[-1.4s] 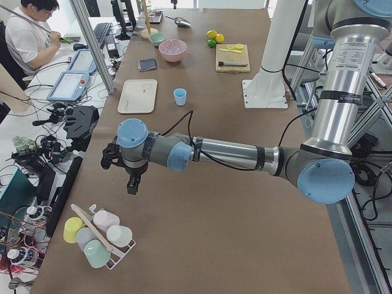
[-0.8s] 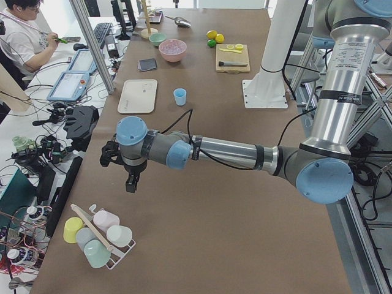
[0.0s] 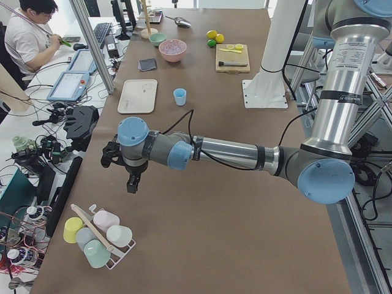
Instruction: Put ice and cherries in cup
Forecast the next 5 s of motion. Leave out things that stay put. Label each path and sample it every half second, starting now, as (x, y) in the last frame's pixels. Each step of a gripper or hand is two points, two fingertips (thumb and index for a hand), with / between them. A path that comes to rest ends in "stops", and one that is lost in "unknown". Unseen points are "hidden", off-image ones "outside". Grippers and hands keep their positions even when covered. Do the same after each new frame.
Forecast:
clear ice cube: (175, 50) (175, 50) (175, 50) (175, 50) (175, 50) (175, 50) (175, 50) (175, 51) (175, 50) (173, 58) (172, 66)
robot's right gripper: (172, 7)/(170, 3) (170, 15)/(168, 11) (170, 37)/(166, 32) (171, 47)/(168, 41) (171, 49)/(168, 43) (172, 51)/(168, 45) (172, 52)/(169, 47) (172, 52)/(170, 50) (171, 51)/(170, 50) (165, 45)/(164, 44) (163, 56)/(163, 55)

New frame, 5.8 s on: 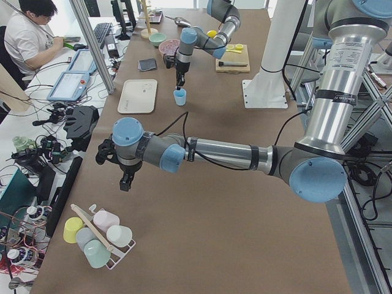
robot's right gripper: (174, 89)/(174, 86) (174, 91)/(174, 89) (171, 81)/(169, 73) (168, 55)/(165, 48) (166, 48)/(160, 42) (165, 51)/(158, 46) (168, 53)/(161, 48) (170, 54)/(163, 49) (169, 54)/(164, 50) (167, 54)/(165, 52) (164, 48)/(162, 46)

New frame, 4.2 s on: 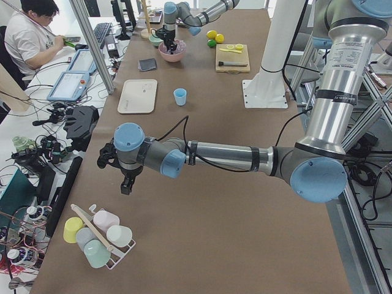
clear ice cube: (172, 53) (171, 56) (171, 60) (171, 64) (173, 73) (176, 82) hidden hidden hidden hidden hidden
robot's left gripper: (129, 191)/(137, 171) (128, 190)/(136, 170) (127, 189)/(136, 169) (128, 189)/(136, 169) (127, 189)/(136, 169) (125, 189)/(134, 169) (124, 189)/(133, 169) (123, 188)/(132, 168) (126, 163)/(134, 146) (139, 145)/(145, 131) (145, 151)/(150, 138)
robot's right gripper: (168, 54)/(164, 51) (166, 53)/(164, 51) (163, 48)/(161, 47) (167, 66)/(166, 64) (174, 83)/(172, 81) (173, 86)/(172, 84) (174, 88)/(173, 86) (176, 89)/(172, 83) (164, 66)/(161, 60) (166, 23)/(161, 19) (182, 7)/(175, 3)

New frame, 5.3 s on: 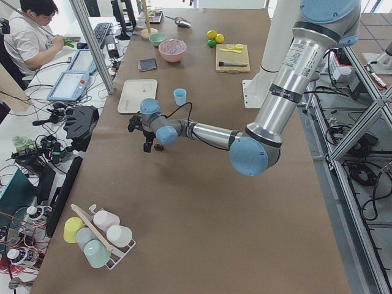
dark red cherries: (159, 148) (159, 145) (159, 143) (158, 130) (161, 109) (170, 98) (177, 88) (179, 93) (179, 95) hidden hidden
green-handled grabber stick: (23, 14) (28, 10) (32, 6) (44, 4) (56, 4) (57, 4) (59, 4) (68, 5) (75, 8) (81, 11) (80, 11)
human hand: (62, 37)/(64, 40) (60, 36)/(65, 40) (59, 35)/(65, 40) (59, 34)/(66, 40) (60, 34)/(67, 39) (60, 34)/(68, 39) (61, 35)/(68, 40) (63, 37)/(70, 42) stops
robot's left gripper: (150, 152)/(155, 139) (157, 153)/(161, 143) (159, 150)/(160, 146) (159, 136)/(160, 133) (161, 107)/(162, 103) (172, 94)/(173, 91) (178, 90)/(178, 87) (180, 93)/(180, 85) (172, 107)/(173, 93) (153, 155)/(157, 139) (150, 208)/(155, 186)

